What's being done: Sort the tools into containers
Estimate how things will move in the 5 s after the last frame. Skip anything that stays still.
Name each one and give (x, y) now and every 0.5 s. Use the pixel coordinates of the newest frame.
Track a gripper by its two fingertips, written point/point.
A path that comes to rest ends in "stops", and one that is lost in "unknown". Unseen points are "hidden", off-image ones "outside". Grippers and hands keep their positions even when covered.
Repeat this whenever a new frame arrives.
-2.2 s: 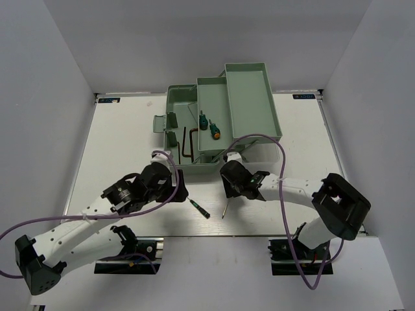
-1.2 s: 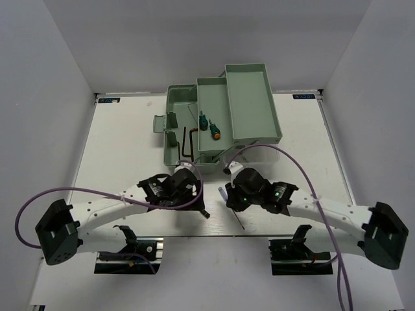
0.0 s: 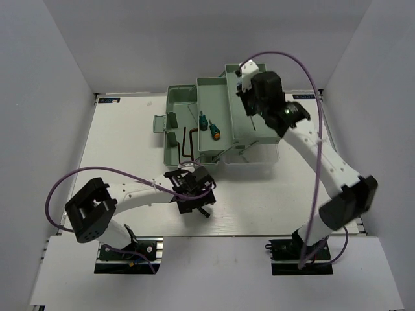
blue-handled screwdriver: (247, 107) (251, 106) (261, 109) stops
slim green and black screwdriver: (199, 208) (199, 208) (201, 205) (205, 204) (235, 139) (240, 108) (235, 104) stops
robot's left gripper: (192, 209)/(211, 203) (194, 210)/(212, 204) (200, 209)/(207, 207) (199, 213)/(202, 213) (228, 164)/(232, 165) (246, 104)/(250, 104) (233, 98)/(250, 98) (156, 138)/(172, 135) (177, 156)/(194, 159) (216, 157)/(226, 165) (252, 166)/(260, 181)
robot's right gripper: (244, 102)/(246, 100) (241, 114)/(255, 108) (254, 113)/(269, 108) (256, 123)/(273, 119) (278, 120)/(280, 120) (277, 132)/(290, 128) (272, 134)/(275, 131) (292, 131)/(299, 131) (277, 146)/(286, 148) (278, 147)/(287, 149) (291, 152)/(300, 153)

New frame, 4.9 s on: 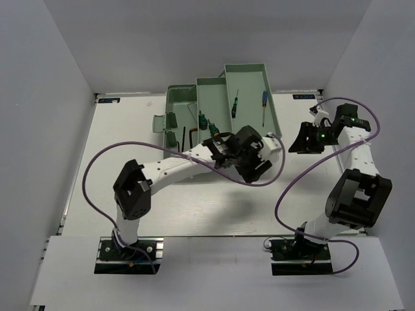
blue-handled screwdriver: (264, 108) (264, 108) (264, 108) (259, 108) (253, 107) (245, 107) (237, 109) (237, 109) (225, 113) (218, 116) (213, 118)
slim green and black screwdriver: (235, 104) (235, 104) (235, 104) (229, 106) (223, 107) (214, 108) (207, 111) hidden (194, 113) (185, 116) (180, 117)
green cantilever toolbox: (220, 121) (220, 121) (220, 121) (217, 123) (214, 124) (212, 126) (211, 127) (211, 127) (206, 127) (199, 126) (195, 127)
clear toolbox lid: (250, 126) (250, 126) (250, 126) (247, 126) (247, 125) (249, 120) (251, 117) (251, 117) (249, 113) (231, 110) (211, 112)
robot's left gripper: (249, 165)/(258, 179) (254, 153)/(263, 169) (252, 158)/(259, 171) (258, 159)/(258, 159) (259, 158)/(259, 158) (261, 154)/(261, 154) (259, 144)/(268, 155) (194, 119)/(219, 124) (146, 187)/(166, 180) (148, 201)/(167, 191) (148, 198)/(167, 189)
robot's right gripper: (289, 150)/(297, 152) (292, 158)/(300, 158) (289, 163)/(297, 163) (293, 164)/(302, 165) (294, 158)/(294, 158) (269, 152)/(269, 152) (258, 139)/(258, 139) (257, 137)/(257, 137) (251, 130)/(251, 130) (246, 124)/(246, 124) (230, 124)/(230, 124)

